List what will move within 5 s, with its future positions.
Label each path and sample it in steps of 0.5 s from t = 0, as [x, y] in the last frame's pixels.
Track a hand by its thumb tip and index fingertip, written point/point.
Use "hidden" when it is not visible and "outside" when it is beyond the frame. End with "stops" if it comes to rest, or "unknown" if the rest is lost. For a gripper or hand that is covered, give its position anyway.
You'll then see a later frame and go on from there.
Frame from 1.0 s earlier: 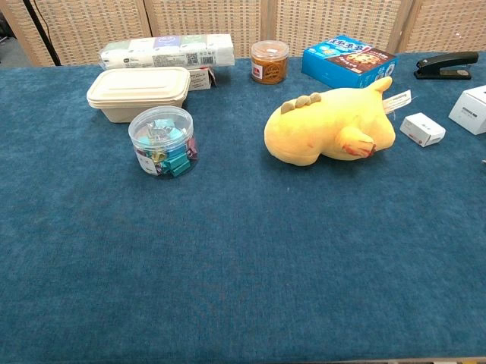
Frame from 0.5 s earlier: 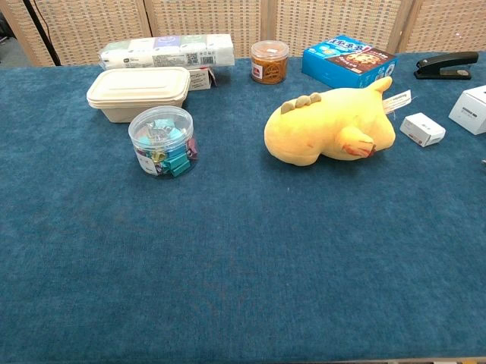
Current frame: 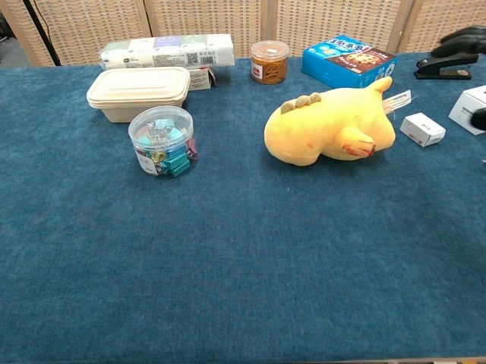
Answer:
yellow plush dinosaur: [330, 124] [330, 124] [330, 124] [330, 125] [331, 126] [333, 127] [331, 126] [331, 126] [331, 126] [335, 127] [345, 126]
right robot hand: [472, 119]/[432, 54] [296, 114]/[292, 64] [225, 116]/[242, 74] [197, 114]/[224, 77] [204, 119]/[230, 85] [234, 113]/[259, 83] [276, 91]/[298, 72] [225, 105]/[247, 81] [206, 127]/[227, 94] [250, 111]/[269, 88] [291, 94]/[307, 81]

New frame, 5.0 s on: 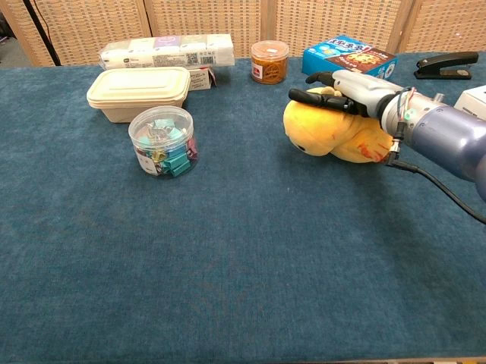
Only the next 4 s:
yellow plush dinosaur: [345, 126] [334, 127] [332, 127] [334, 127] [338, 127] [344, 127] [333, 128] stops
right robot hand: [291, 94]/[307, 81] [276, 95]/[292, 79] [221, 118]/[240, 89] [216, 123]/[235, 93] [258, 107]/[276, 87] [285, 97]/[302, 84] [270, 93]/[286, 76] [298, 60]/[307, 27] outside

